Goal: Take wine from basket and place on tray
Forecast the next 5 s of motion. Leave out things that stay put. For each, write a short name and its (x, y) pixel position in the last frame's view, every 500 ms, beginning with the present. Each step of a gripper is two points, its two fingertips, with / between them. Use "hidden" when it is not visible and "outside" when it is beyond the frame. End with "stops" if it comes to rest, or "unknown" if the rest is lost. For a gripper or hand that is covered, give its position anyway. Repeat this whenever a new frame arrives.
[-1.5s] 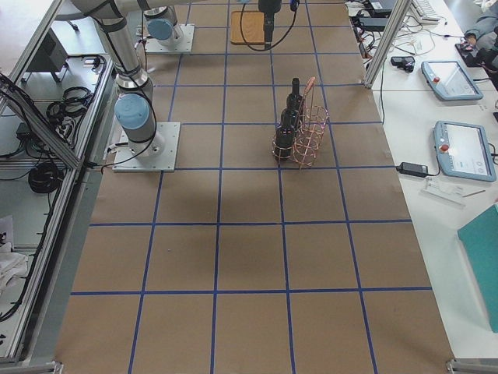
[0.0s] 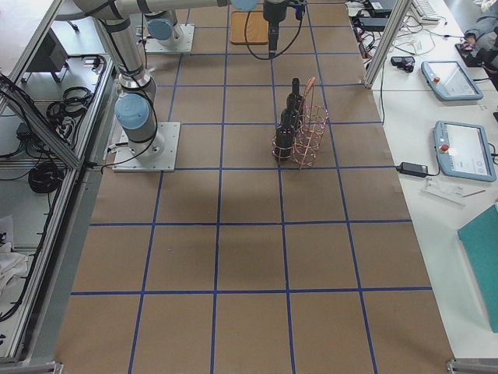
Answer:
dark wine bottle: (289, 122) (289, 122) (289, 122) (289, 122) (289, 122) (289, 122) (294, 108) (284, 87) (270, 63) (263, 53) (260, 49)
robot's right gripper: (272, 44)/(272, 58) (284, 75)/(281, 90) (293, 88)/(289, 103) (294, 94)/(291, 107) (294, 99)/(292, 109) (295, 101)/(293, 106) (300, 90)/(299, 96) (290, 60)/(289, 65) (273, 33)/(271, 38) (263, 20)/(260, 25) (262, 21)/(259, 25)

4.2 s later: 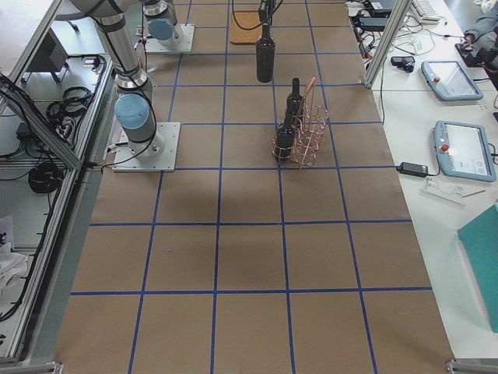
dark wine bottle: (265, 55) (262, 52) (259, 48) (255, 45) (253, 46) stops
robot's left gripper: outside outside outside outside outside outside outside outside outside outside outside/(258, 2)
robot's right gripper: (269, 27)/(266, 32) (262, 20)/(259, 24) (261, 23)/(258, 27) (258, 25)/(255, 29) (255, 28)/(252, 31) (254, 29)/(252, 32) (254, 29)/(252, 33) (256, 26)/(250, 34) (268, 21)/(263, 34) (278, 28)/(276, 42) (279, 30)/(277, 44)

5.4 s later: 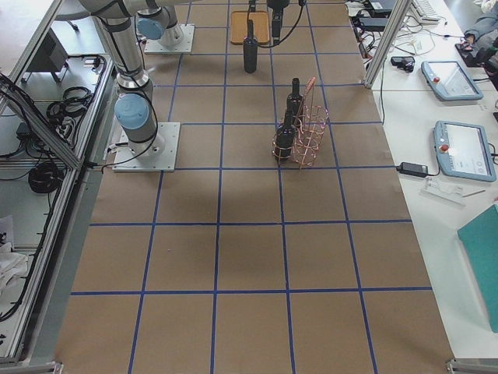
dark wine bottle: (250, 48) (250, 48) (250, 48) (250, 48) (250, 46) (252, 39) (253, 32) (253, 23) (254, 15) (254, 7) (254, 9)
robot's left gripper: (257, 3)/(254, 13) (256, 14)/(253, 25) (255, 25)/(251, 35) (253, 28)/(250, 36) (252, 31)/(250, 35) (251, 30)/(250, 34) (256, 11)/(255, 15) outside outside outside outside
robot's right gripper: (279, 31)/(277, 45) (278, 32)/(276, 47) (278, 32)/(276, 46) (278, 32)/(275, 46) (278, 32)/(275, 46) (277, 32)/(275, 47) (278, 37)/(278, 51) (279, 41)/(280, 55) stops

